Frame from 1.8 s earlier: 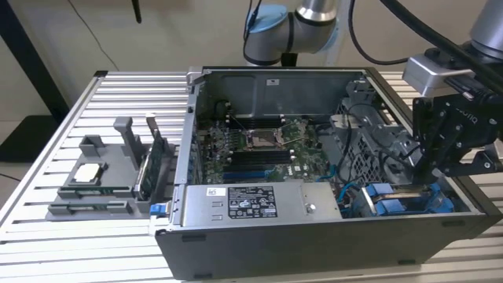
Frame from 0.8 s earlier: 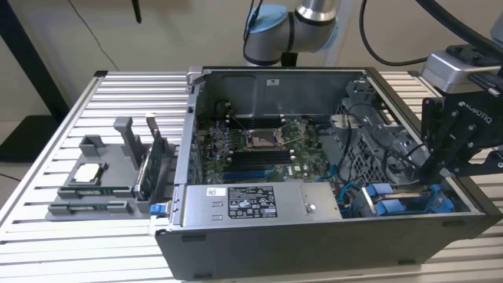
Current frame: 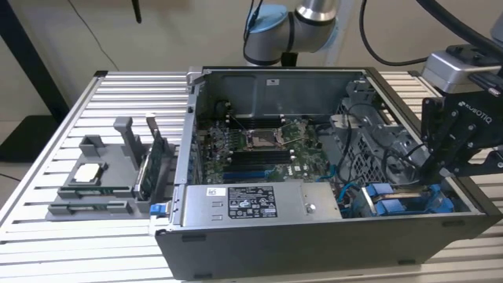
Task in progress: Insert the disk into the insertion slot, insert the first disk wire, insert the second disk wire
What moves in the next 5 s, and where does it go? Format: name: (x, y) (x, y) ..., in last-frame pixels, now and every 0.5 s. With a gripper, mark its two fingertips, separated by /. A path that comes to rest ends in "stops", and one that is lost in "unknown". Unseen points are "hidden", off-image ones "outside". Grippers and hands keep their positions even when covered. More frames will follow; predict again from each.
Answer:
gripper: (427, 175)/(431, 180) (426, 175)/(431, 180) (426, 175)/(430, 180) (423, 173)/(427, 178) (419, 170)/(423, 175) (417, 172)/(421, 178) stops

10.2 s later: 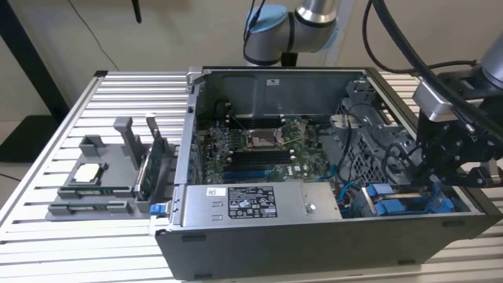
gripper: (420, 177)/(423, 182) (419, 179)/(422, 184) (418, 179)/(422, 184) (418, 178)/(422, 183) (419, 178)/(422, 183) (418, 178)/(422, 183) (417, 179)/(420, 184) (414, 180)/(418, 186) (414, 177)/(420, 186) (422, 166)/(429, 175) (431, 155)/(438, 164)

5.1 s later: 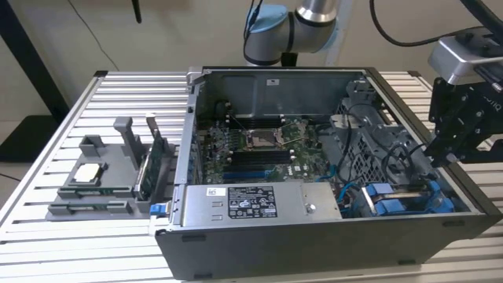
gripper: (431, 154)/(438, 164) (431, 154)/(438, 164) (433, 152)/(440, 162) (436, 150)/(443, 160) (438, 149)/(445, 158) (440, 148)/(447, 157) (439, 147)/(447, 156) (435, 145)/(442, 154) (439, 145)/(447, 154) stops

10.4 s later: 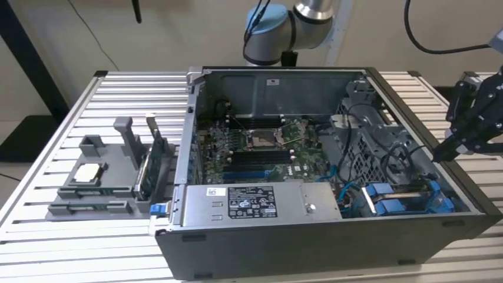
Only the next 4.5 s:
black disk cable with connector: (409, 155) (409, 155) (410, 154) (410, 152) (408, 150) (405, 149) (400, 149) (396, 150) (392, 153) (390, 156)
gripper: (440, 154)/(443, 157) (440, 154)/(443, 157) (441, 153)/(444, 156) (442, 149)/(445, 153) (440, 149)/(442, 152) (432, 150)/(435, 153) (423, 150)/(425, 154) (415, 151)/(418, 155) (408, 153)/(410, 157) (401, 157)/(403, 161)

